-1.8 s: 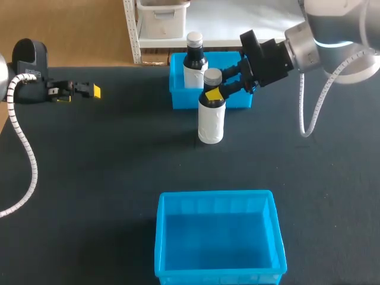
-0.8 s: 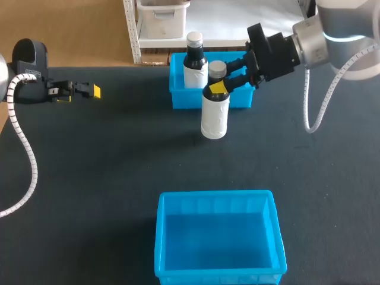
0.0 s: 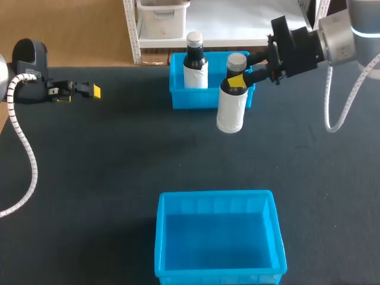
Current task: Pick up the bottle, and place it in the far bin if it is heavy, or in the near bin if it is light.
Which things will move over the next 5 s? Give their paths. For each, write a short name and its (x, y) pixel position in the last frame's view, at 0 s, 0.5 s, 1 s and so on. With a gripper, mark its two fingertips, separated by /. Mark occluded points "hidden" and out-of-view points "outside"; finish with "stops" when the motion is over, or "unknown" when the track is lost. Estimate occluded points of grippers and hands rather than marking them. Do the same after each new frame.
dark bottle with white label: (233, 96) (245, 90) (258, 82) (267, 75) (275, 67) (277, 59) (291, 51) (300, 49) (303, 49) (295, 39) (279, 34)
robot's right gripper: (229, 82)/(229, 71) (242, 76)/(242, 65) (256, 67)/(256, 56) (266, 57)/(265, 46) (272, 52)/(271, 41) (275, 44)/(275, 33) (287, 35)/(286, 24) (302, 33)/(302, 22) (304, 34)/(304, 23) (297, 23)/(297, 12) (278, 13)/(277, 3)

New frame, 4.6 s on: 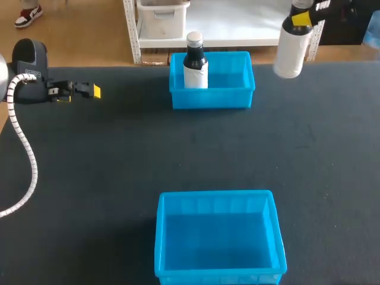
dark bottle with white label: (294, 37) (275, 33) (256, 31) (240, 37) (232, 45) (232, 53) (232, 60) (230, 63) (230, 65) stops
robot's right gripper: (294, 21)/(294, 10) (273, 13)/(273, 3) (255, 14)/(255, 3) (237, 21)/(236, 11) (229, 31)/(227, 21) (229, 39)/(227, 30) (228, 46)/(226, 37) (226, 51)/(225, 42) (226, 53)/(224, 44) (225, 55)/(224, 46) (226, 56)/(225, 48)

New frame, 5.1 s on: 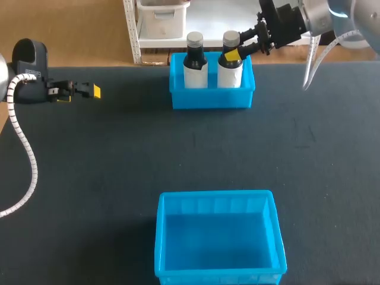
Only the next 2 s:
robot's right gripper: (226, 57)/(225, 48) (225, 57)/(224, 49) (225, 57)/(225, 48) (226, 61)/(225, 42) (240, 55)/(239, 38)

